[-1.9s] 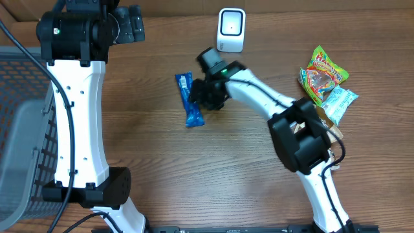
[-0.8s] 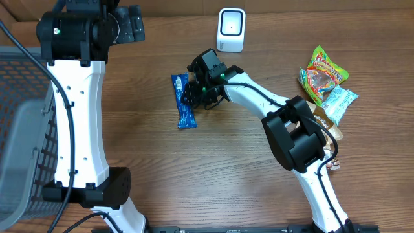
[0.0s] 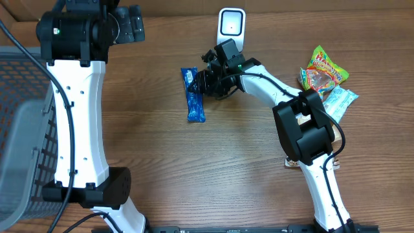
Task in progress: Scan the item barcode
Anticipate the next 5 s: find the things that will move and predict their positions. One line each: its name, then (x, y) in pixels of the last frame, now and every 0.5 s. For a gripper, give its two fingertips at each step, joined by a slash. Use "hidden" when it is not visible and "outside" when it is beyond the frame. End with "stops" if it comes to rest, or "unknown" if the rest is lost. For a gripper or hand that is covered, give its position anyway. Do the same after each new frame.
blue snack bar packet: (193, 95) (192, 94) (205, 72) (220, 51) (235, 30) (251, 10) (254, 7) (249, 15) (249, 15) (252, 16) (250, 28)
robot's right gripper: (189, 89)/(200, 91) (196, 88)/(196, 88) (213, 76)/(213, 76) (228, 38)/(228, 38) (253, 10)/(253, 10) outside (254, 6)/(254, 6) (247, 14)/(247, 14) (247, 15)/(247, 15) (252, 13)/(252, 13) (250, 18)/(250, 18)

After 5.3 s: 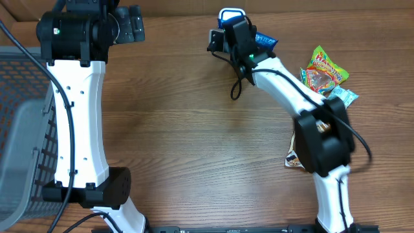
blue snack bar packet: (249, 36) (259, 33) (309, 75) (360, 117) (363, 114) (364, 113) stops
robot's right gripper: (243, 33)/(243, 33) (269, 39)/(269, 39) (402, 75)/(402, 75) (375, 100)/(380, 103) (353, 47)/(388, 61) (325, 53)/(368, 53) (359, 14)/outside (390, 3)/outside (341, 77)/(385, 79) (317, 122)/(353, 121) (312, 129)/(347, 128)

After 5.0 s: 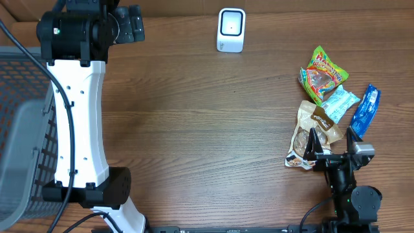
robot's left gripper: (89, 29)/(132, 24) (89, 29)/(132, 24) (89, 29)/(132, 24) (90, 45)/(133, 39) (104, 99)/(143, 97) (114, 127)/(151, 127) (119, 136)/(154, 137) stops

